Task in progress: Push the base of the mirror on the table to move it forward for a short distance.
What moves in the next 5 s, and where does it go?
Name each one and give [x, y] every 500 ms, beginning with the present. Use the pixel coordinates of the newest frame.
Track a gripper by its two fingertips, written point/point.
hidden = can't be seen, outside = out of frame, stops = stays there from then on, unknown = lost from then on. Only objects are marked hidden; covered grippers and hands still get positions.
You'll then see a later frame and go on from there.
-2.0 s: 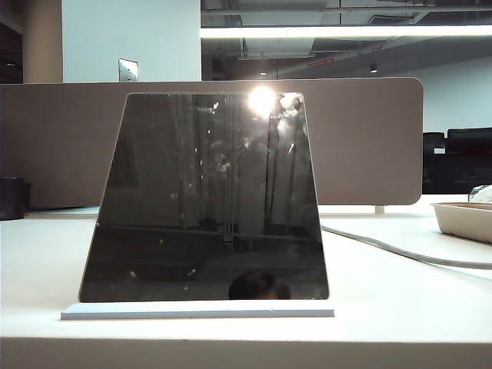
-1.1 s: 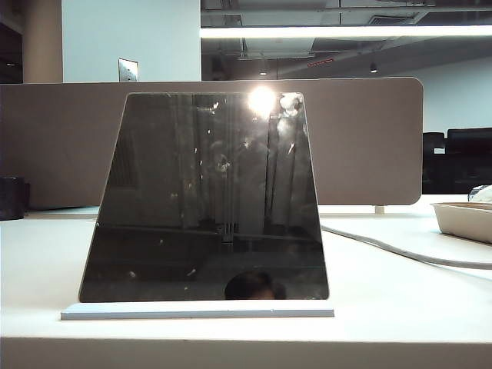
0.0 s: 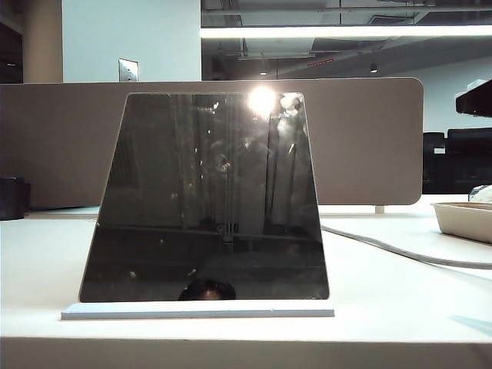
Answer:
tabletop mirror with white base: [204, 207] [204, 207] [204, 207] [204, 207] [204, 207] [204, 207] [205, 206] [208, 204] [206, 198] [211, 193] [213, 188]
robot's left gripper: outside outside [73, 27]/[73, 27] [171, 223]/[171, 223] [251, 219]/[251, 219] [243, 253]/[243, 253] [218, 304]/[218, 304] [224, 308]/[224, 308] [223, 290]/[223, 290] [221, 278]/[221, 278] [220, 258]/[220, 258]

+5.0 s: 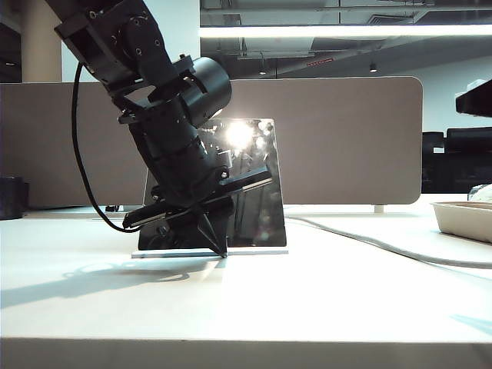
tabletop mirror with white base: [213, 188] [207, 185] stops
robot's left gripper: [221, 258]/[221, 258] [204, 246]/[204, 246] [196, 248]/[196, 248] [168, 178]/[168, 178] [52, 2]/[52, 2] outside outside outside outside outside outside

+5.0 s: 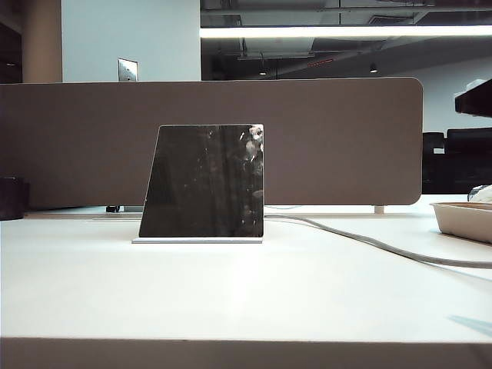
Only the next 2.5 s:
robot's right gripper: [456, 107]/[456, 107] [456, 106]/[456, 106] [456, 106]/[456, 106] [463, 109]/[464, 109] outside outside

